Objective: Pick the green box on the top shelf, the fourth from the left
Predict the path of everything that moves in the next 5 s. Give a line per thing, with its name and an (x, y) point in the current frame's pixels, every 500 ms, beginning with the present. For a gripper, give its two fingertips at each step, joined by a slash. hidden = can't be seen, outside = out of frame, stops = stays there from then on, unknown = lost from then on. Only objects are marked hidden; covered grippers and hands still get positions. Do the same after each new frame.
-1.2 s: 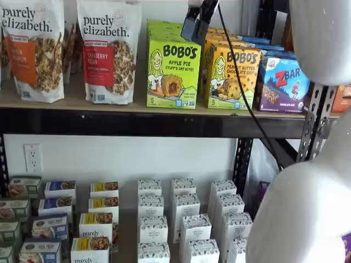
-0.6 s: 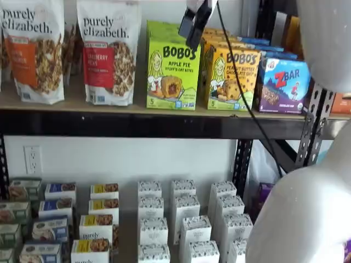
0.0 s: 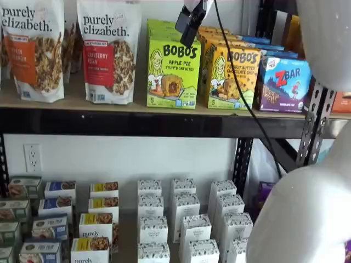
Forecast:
robot gripper: (186, 47)/(185, 39) (186, 48)/(185, 41) (188, 53)/(187, 44) (189, 59)/(187, 49) (187, 65)/(185, 53) (186, 66)/(184, 54) (186, 66)/(184, 55) (186, 65)/(184, 57) stops

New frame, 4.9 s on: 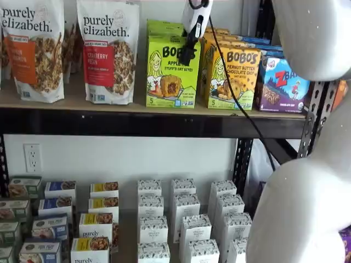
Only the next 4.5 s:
green Bobo's apple pie box: (173, 71) (175, 71) (176, 71) (177, 70) (179, 70) (183, 71) (191, 76) (199, 84) (206, 93) (211, 99)
robot gripper: (184, 65)/(183, 59) (187, 62)/(185, 57) (188, 61)/(186, 56) (188, 60)/(187, 55) (190, 59)/(189, 54) (195, 59)/(194, 54) (204, 63)/(202, 57) (213, 71)/(210, 65) (220, 80)/(218, 73) (224, 85)/(222, 78)

